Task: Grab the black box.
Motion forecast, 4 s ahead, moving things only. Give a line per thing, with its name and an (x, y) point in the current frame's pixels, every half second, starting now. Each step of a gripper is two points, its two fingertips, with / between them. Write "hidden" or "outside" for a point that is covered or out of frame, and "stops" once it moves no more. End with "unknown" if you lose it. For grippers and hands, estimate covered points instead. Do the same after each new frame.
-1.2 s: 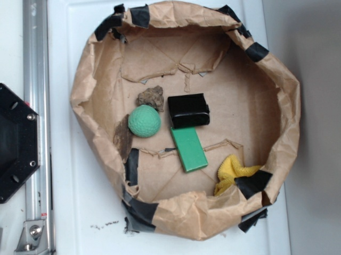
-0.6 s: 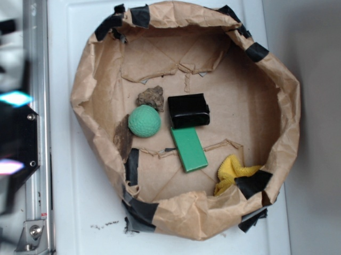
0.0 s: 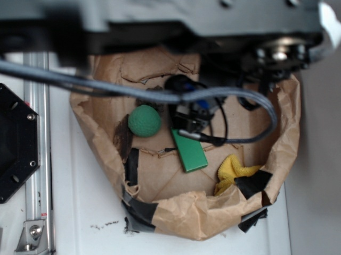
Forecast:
black box: (189, 110) (189, 110) (189, 110) (193, 101) (201, 103) hidden (201, 108) (199, 104) (197, 100)
robot gripper: (198, 85)/(188, 123) (194, 86)/(185, 128) (191, 88)/(182, 133) (178, 75)/(175, 114) (189, 82)/(185, 126) (194, 87)/(189, 132) (202, 89)/(195, 127) (203, 88)/(197, 121) (200, 85)/(195, 117)

